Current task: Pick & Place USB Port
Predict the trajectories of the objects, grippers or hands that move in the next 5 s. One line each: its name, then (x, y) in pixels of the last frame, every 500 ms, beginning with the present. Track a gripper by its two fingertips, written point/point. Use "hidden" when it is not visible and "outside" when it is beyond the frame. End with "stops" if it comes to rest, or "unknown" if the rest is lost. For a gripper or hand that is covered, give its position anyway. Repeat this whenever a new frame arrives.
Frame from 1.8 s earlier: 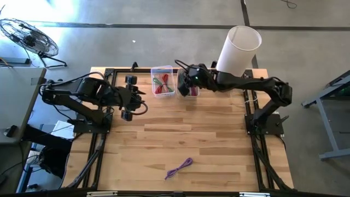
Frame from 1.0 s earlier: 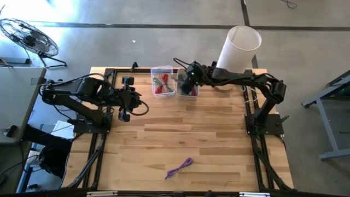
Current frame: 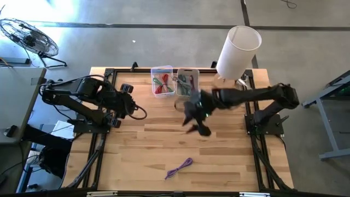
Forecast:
purple bundled USB cable: (179, 168) (179, 168) (179, 168) (179, 168) (179, 168) (179, 168) (179, 168) (176, 162) (178, 150) (191, 142) (188, 140)
robot's left gripper: (134, 106)/(132, 112) (134, 106)/(132, 112) (135, 104)/(133, 110) (141, 107)/(139, 113) (146, 114)/(144, 120) (144, 123)/(142, 129) (143, 128)/(140, 134) (143, 128)/(141, 134) (154, 127)/(153, 134) (168, 126)/(168, 133) (181, 129)/(180, 137)
robot's right gripper: (186, 131)/(183, 124) (190, 150)/(186, 143) (188, 154)/(184, 147) (192, 160)/(187, 154) (191, 172)/(186, 165) (186, 170)/(182, 164) (186, 167)/(183, 160) (187, 160)/(187, 159) (186, 149)/(186, 149) (203, 139)/(203, 139) (201, 144)/(201, 144)

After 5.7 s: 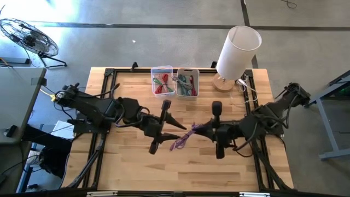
purple bundled USB cable: (184, 138) (185, 139) (187, 139) (183, 141) (182, 140) (182, 136) (180, 128) (173, 114) (165, 99) (161, 88) (162, 86)
robot's left gripper: (187, 130)/(184, 138) (188, 139)/(184, 147) (190, 137)/(187, 145) (192, 130)/(190, 138) (192, 130)/(190, 138) (191, 132)/(191, 133) (192, 127)/(192, 128) (183, 117)/(183, 118) (164, 95)/(163, 96) (158, 85)/(158, 86) (155, 81)/(155, 82)
robot's right gripper: (194, 131)/(194, 130) (191, 127)/(191, 126) (191, 126)/(191, 126) (191, 131)/(191, 131) (191, 131)/(191, 130) (191, 130)/(191, 130) (190, 129)/(190, 122) (200, 115)/(203, 103) (210, 113)/(213, 102) stops

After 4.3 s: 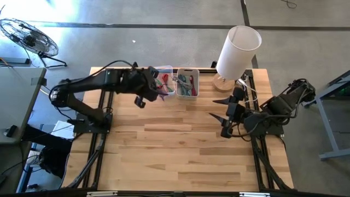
robot's left gripper: (159, 88)/(159, 89) (155, 81)/(155, 82) (157, 82)/(156, 82) (159, 84)/(157, 85) (155, 74)/(152, 77) (155, 75)/(155, 76) (141, 86)/(141, 86) (139, 101)/(139, 101) (137, 107)/(137, 107) (140, 112)/(140, 112) (140, 118)/(140, 118)
robot's right gripper: (210, 113)/(213, 102) (210, 111)/(213, 100) (209, 107)/(213, 98) (207, 104)/(211, 95) (207, 107)/(210, 97) (209, 107)/(209, 107) (247, 85)/(247, 85) (245, 100)/(245, 100) (243, 103)/(243, 103) (236, 108)/(236, 108) (229, 115)/(229, 115)

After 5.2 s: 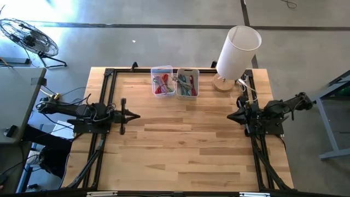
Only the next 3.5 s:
robot's right gripper: (227, 117)/(227, 117) (225, 119)/(225, 119) (222, 118)/(222, 118) (219, 116)/(219, 116) (219, 112)/(219, 112) (218, 110)/(218, 110) stops

